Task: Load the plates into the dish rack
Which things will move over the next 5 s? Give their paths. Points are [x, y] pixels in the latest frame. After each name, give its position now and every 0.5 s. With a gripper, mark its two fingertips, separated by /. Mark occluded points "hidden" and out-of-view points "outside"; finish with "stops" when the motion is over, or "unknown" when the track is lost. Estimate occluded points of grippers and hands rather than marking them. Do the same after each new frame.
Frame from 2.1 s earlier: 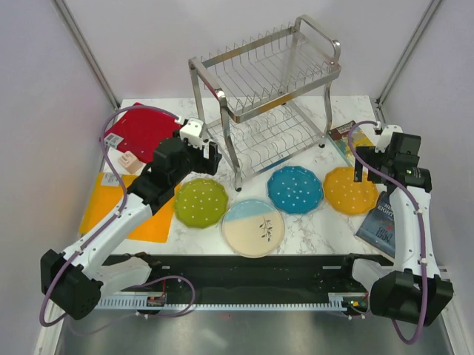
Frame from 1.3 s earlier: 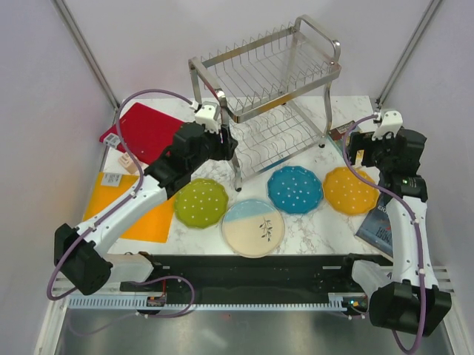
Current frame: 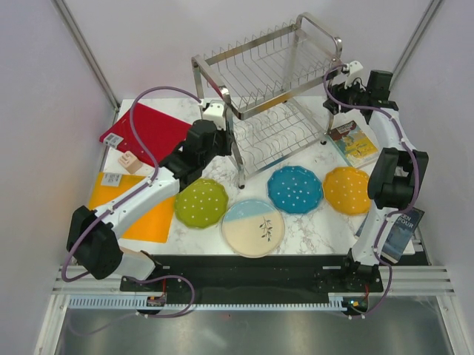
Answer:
two-tier metal dish rack: [268, 98] [270, 98] [276, 95] [283, 90] [290, 86] [293, 84] stops
robot's left gripper: [229, 137]/[233, 137] [221, 133]/[221, 133] [216, 120]/[216, 120] [224, 106]/[224, 106] [230, 101]/[230, 101] [222, 105]/[235, 108] [198, 149]/[216, 153] [217, 207]/[227, 207] [216, 229]/[226, 227] [221, 231]/[231, 229] [226, 233]/[231, 232]
robot's right gripper: [323, 105]/[335, 99] [327, 112]/[329, 111] [330, 121]/[333, 120] [336, 119]/[340, 118] [343, 112]/[346, 112] [343, 112]/[356, 110] [332, 145]/[351, 142] [298, 201]/[308, 203] [283, 222]/[294, 227] [278, 228]/[289, 234] [268, 221]/[277, 227]

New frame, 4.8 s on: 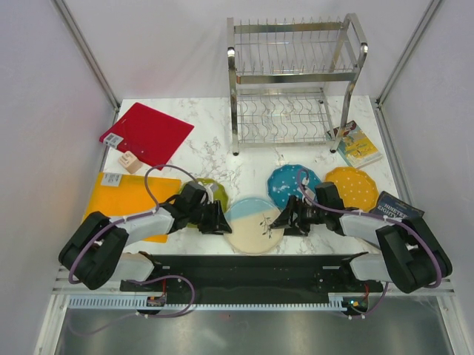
cream and light blue plate: [253, 226] [256, 223] [257, 221] [261, 197] [271, 108] hidden [357, 24] [353, 25] [350, 28] [347, 31] [347, 31]
robot's left gripper: [225, 232]/[232, 231] [229, 236]/[232, 236] [230, 238]/[234, 238] [230, 187]/[242, 196] [197, 132]/[221, 147] [195, 139]/[219, 151] [197, 141]/[220, 152] [196, 145]/[220, 155] [195, 146]/[219, 156] [191, 149]/[216, 159] [165, 158]/[186, 160]
robot's right gripper: [271, 227]/[281, 234] [270, 224]/[276, 228] [272, 223]/[273, 224] [277, 208]/[278, 207] [302, 89]/[305, 87] [365, 20]/[370, 20] [367, 22]/[372, 22] [360, 23]/[365, 23] [350, 35]/[354, 34] [343, 30]/[367, 29] [316, 72]/[346, 65]

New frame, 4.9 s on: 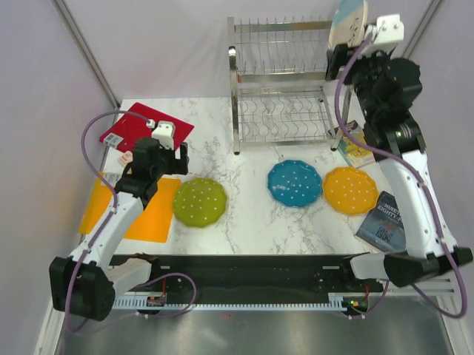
green dotted plate: [200, 202] [200, 202] [200, 202] [204, 202] [205, 202] [207, 203] [211, 212] [228, 219] [250, 145] [287, 52] [331, 11]
robot's left gripper: [165, 155]/[188, 159] [169, 180]/[184, 180] [169, 198]/[184, 195] [178, 207]/[182, 205] [181, 207]/[181, 207] [181, 208]/[181, 208] [185, 211]/[185, 211] [176, 182]/[188, 180] [163, 150]/[178, 151] [166, 146]/[181, 147] [174, 154]/[187, 154]
robot's right gripper: [330, 50]/[360, 45] [259, 189]/[272, 186] [230, 197]/[241, 195] [222, 194]/[231, 193] [222, 194]/[228, 194] [217, 194]/[224, 194] [221, 199]/[224, 198] [240, 210]/[242, 209] [261, 123]/[263, 119] [316, 14]/[323, 12] outside

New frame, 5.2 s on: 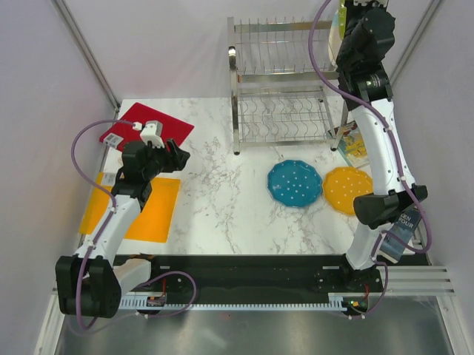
green dotted plate: [350, 7] [340, 16] [336, 23] [337, 29] stops
blue dotted plate: [295, 183] [295, 183] [295, 183] [295, 183] [295, 183] [295, 183] [295, 183] [295, 183] [277, 186] [247, 193] [250, 197]
robot's left gripper: [175, 154]/[188, 153] [176, 154]/[189, 153] [177, 156]/[190, 156] [177, 157]/[190, 156] [198, 161]/[211, 163] [238, 178]/[246, 176] [255, 178]/[262, 176] [269, 184]/[275, 183] [246, 194]/[252, 193] [217, 202]/[224, 200] [226, 194]/[226, 194]
robot's right gripper: outside [358, 14]/[364, 14] [350, 21]/[356, 20] [344, 24]/[353, 23] outside [318, 151]/[342, 147] [301, 180]/[310, 179] [304, 175]/[316, 173] [305, 177]/[319, 174] [284, 193]/[298, 193] [265, 183]/[276, 184]

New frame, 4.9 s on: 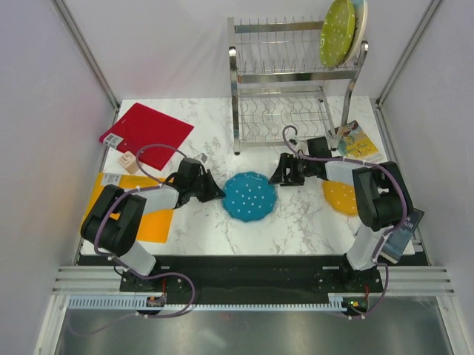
blue dotted plate: [250, 196] [251, 199] [250, 198] [268, 180] [297, 81] [333, 21] [336, 16] [329, 22] [326, 27] stops
robot's left gripper: [224, 195]/[224, 195] [227, 192]/[227, 192] [228, 191]/[228, 191] [200, 174]/[211, 172] [193, 168]/[204, 168] [193, 173]/[204, 173] stops
robot's right gripper: [269, 183]/[280, 185] [260, 190]/[269, 191] [265, 195]/[267, 196] [280, 185]/[283, 185] [317, 78]/[323, 75] [350, 20]/[358, 20] [352, 17]/[359, 17] [341, 17]/[348, 17] [332, 26]/[339, 26] stops

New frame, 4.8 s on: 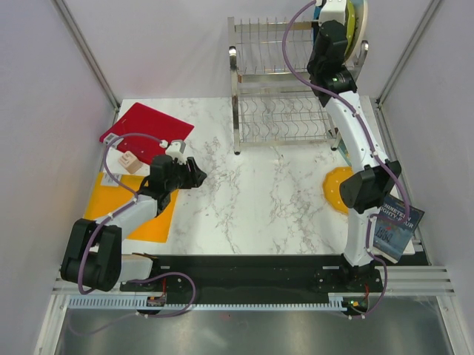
orange dotted plate: [350, 191] [350, 191] [350, 191] [350, 191] [350, 191] [342, 192] [304, 199] [268, 209] [254, 213] stops
robot's left gripper: [195, 175]/[206, 174] [195, 174]/[206, 174] [194, 166]/[209, 166] [193, 173]/[211, 174] [194, 175]/[211, 177] [194, 179]/[211, 181] [188, 178]/[206, 179] [180, 182]/[198, 181] [208, 201]/[222, 202] [224, 212]/[236, 214] [230, 209]/[235, 210]
robot's right gripper: [334, 27]/[341, 27] [325, 21]/[349, 21] [318, 89]/[346, 79] [321, 200]/[340, 185] [336, 193]/[340, 190] [325, 197]/[329, 193] [285, 204]/[287, 199] [226, 217]/[227, 209] [283, 184]/[296, 179] [291, 202]/[303, 206] [283, 203]/[294, 209]

